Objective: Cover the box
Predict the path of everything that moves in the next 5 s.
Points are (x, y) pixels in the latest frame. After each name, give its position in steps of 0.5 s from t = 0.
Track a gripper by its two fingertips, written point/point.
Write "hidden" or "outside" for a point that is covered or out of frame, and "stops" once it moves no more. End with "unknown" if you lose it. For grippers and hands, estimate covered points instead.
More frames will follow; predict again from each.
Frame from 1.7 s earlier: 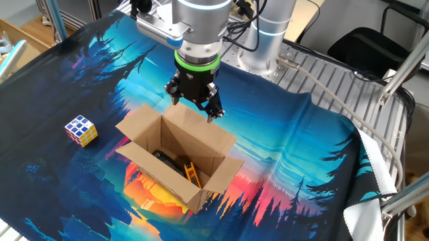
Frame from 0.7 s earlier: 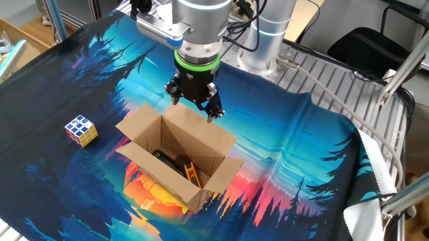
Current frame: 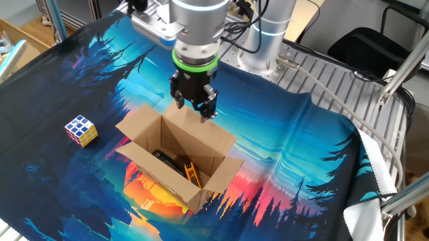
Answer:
robot gripper: (179, 108)/(202, 122) (179, 112)/(191, 120) (177, 115)/(180, 118) (163, 113)/(169, 118) (149, 110)/(157, 117) (140, 109)/(148, 115) (127, 109)/(138, 117) (121, 113)/(135, 121) (126, 115)/(136, 122) (130, 117)/(135, 123) (133, 119)/(137, 125)

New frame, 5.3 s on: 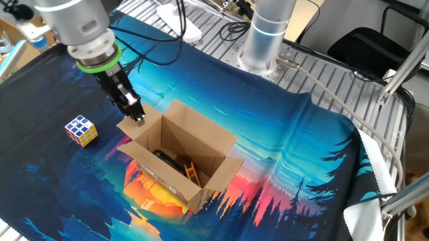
cardboard box: (180, 157) (182, 159) (184, 161) (185, 162) (188, 163) (190, 165) (190, 166) (190, 166) (190, 166) stops
robot gripper: (137, 120)/(141, 126) (138, 119)/(142, 125) (138, 116)/(142, 121) (144, 116)/(148, 121) (158, 117)/(162, 123) (171, 122)/(175, 127) (184, 131)/(187, 135) (187, 139)/(190, 143) (189, 145)/(192, 150) (187, 148)/(190, 153) (186, 149)/(189, 154)

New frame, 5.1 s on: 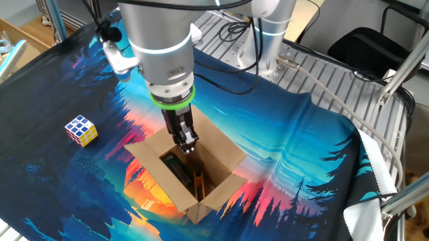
robot gripper: (186, 149)/(189, 154) (191, 145)/(194, 150) (196, 141)/(200, 146) (208, 139)/(212, 144) (214, 141)/(217, 145) (216, 142)/(220, 146) (218, 143)/(222, 147) (222, 146)/(226, 150) (236, 162)/(241, 166) (239, 177)/(243, 182) (238, 186)/(242, 190)

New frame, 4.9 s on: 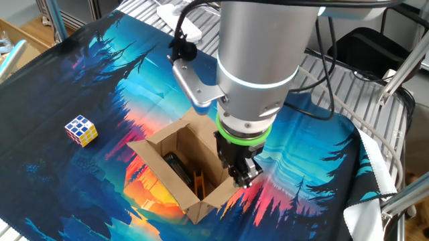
robot gripper: (237, 183)/(241, 188) (242, 195)/(247, 199) (241, 199)/(246, 204) (239, 201)/(244, 206) (237, 200)/(242, 204) (230, 193)/(235, 197) (226, 189)/(230, 193) (221, 185)/(226, 189) (221, 188)/(226, 192) (202, 175)/(226, 193) (197, 172)/(218, 190)

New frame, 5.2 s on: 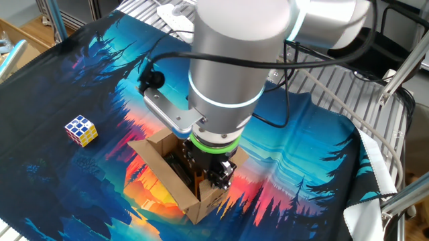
cardboard box: (189, 165) (189, 165) (189, 165) (189, 165) (189, 165) (189, 165) (190, 166) (189, 170) (187, 173) (185, 175) (184, 175)
robot gripper: (195, 171)/(215, 188) (195, 170)/(215, 187) (194, 169)/(213, 185) (194, 171)/(211, 187) (192, 170)/(209, 185) (193, 172)/(209, 188) (195, 176)/(211, 191) (196, 180)/(212, 196) (197, 175)/(212, 191) (198, 169)/(212, 183) (196, 163)/(211, 178)

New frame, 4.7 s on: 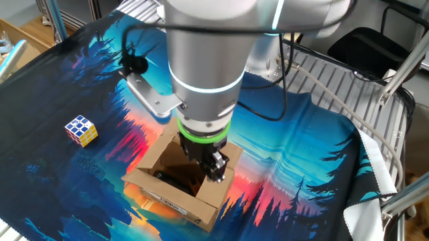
robot gripper: (198, 167)/(212, 181) (194, 161)/(210, 175) (190, 154)/(208, 169) (192, 156)/(206, 169) (194, 158)/(206, 170) (188, 153)/(204, 168) (178, 151)/(196, 165) (165, 149)/(183, 161) (166, 157)/(182, 169) (162, 161)/(177, 173) (156, 158)/(172, 169)

